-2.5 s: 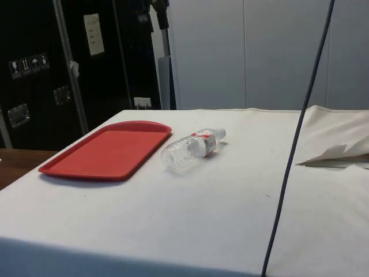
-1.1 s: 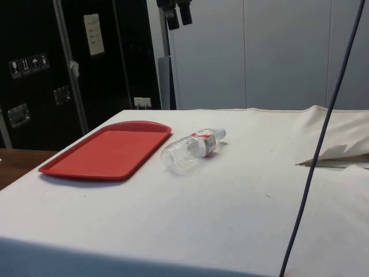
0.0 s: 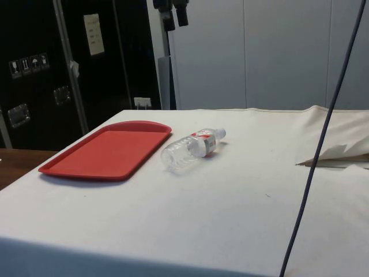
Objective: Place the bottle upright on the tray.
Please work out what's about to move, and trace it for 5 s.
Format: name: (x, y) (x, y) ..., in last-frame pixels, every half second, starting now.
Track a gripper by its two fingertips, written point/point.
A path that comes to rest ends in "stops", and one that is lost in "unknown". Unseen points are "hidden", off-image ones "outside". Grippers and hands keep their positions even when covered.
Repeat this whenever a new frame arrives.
black two-finger robot gripper: (170, 30)/(183, 25) (172, 41)/(185, 35) (174, 53)/(187, 46) (178, 66)/(192, 58) (180, 77)/(195, 68) (181, 81)/(198, 73) (181, 83)/(201, 75) (182, 85)/(203, 77) (181, 84)/(205, 77) (181, 87)/(207, 80) (182, 93)/(210, 86)

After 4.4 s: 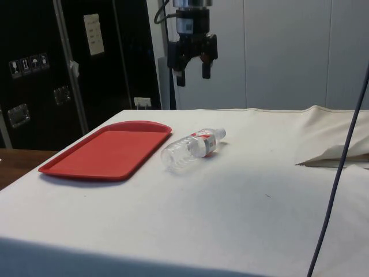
black two-finger robot gripper: (181, 86)/(206, 78) (182, 92)/(209, 85) (183, 98)/(212, 91) (180, 100)/(210, 92) (178, 99)/(209, 92) (178, 99)/(209, 92) (177, 98)/(210, 92) (176, 98)/(210, 92) (175, 96)/(210, 92) stops

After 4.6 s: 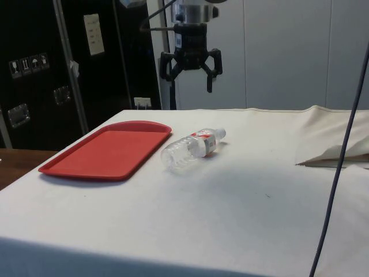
black two-finger robot gripper: (173, 95)/(210, 92) (173, 95)/(210, 92) (172, 94)/(210, 92) (172, 93)/(210, 93) (176, 99)/(213, 98) (178, 102)/(214, 101) (180, 103)/(215, 103) (180, 103)/(215, 105) (178, 103)/(212, 106) (178, 105)/(211, 109) (178, 113)/(210, 117)

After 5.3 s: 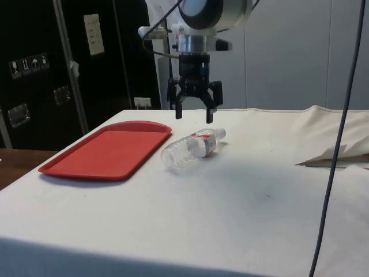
black two-finger robot gripper: (179, 118)/(209, 123) (179, 121)/(208, 126) (179, 124)/(207, 130) (179, 126)/(205, 133) (180, 131)/(205, 139) (180, 132)/(204, 140) (180, 133)/(204, 141) (184, 132)/(208, 141) (186, 131)/(210, 141) (185, 130)/(209, 140) (184, 128)/(207, 139)

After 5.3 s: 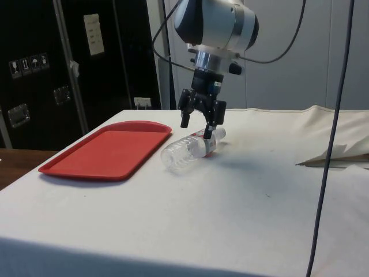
clear plastic bottle with red and white label: (192, 148) (192, 148) (192, 148) (192, 148) (192, 148) (192, 148) (191, 147) (188, 146) (185, 140) (179, 127) (172, 114)
black two-finger robot gripper: (183, 128)/(206, 138) (184, 126)/(207, 137) (188, 128)/(211, 139) (193, 132)/(217, 141) (194, 133)/(219, 144) (193, 135)/(219, 146) (192, 137)/(215, 149) (193, 140)/(209, 149) (190, 134)/(202, 143) (183, 122)/(195, 131) (177, 109)/(188, 118)

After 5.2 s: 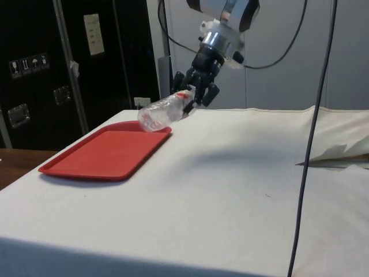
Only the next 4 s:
clear plastic bottle with red and white label: (170, 109) (159, 100) (149, 91) (138, 87) (129, 87) (123, 87) (117, 87) (114, 88) (114, 90)
black two-finger robot gripper: (174, 104)/(186, 113) (164, 94)/(175, 103) (154, 84)/(165, 93) (144, 81)/(155, 89) (136, 79)/(147, 86) (130, 78)/(141, 85) (124, 77)/(135, 84) (119, 77)/(131, 83) (117, 79)/(129, 83)

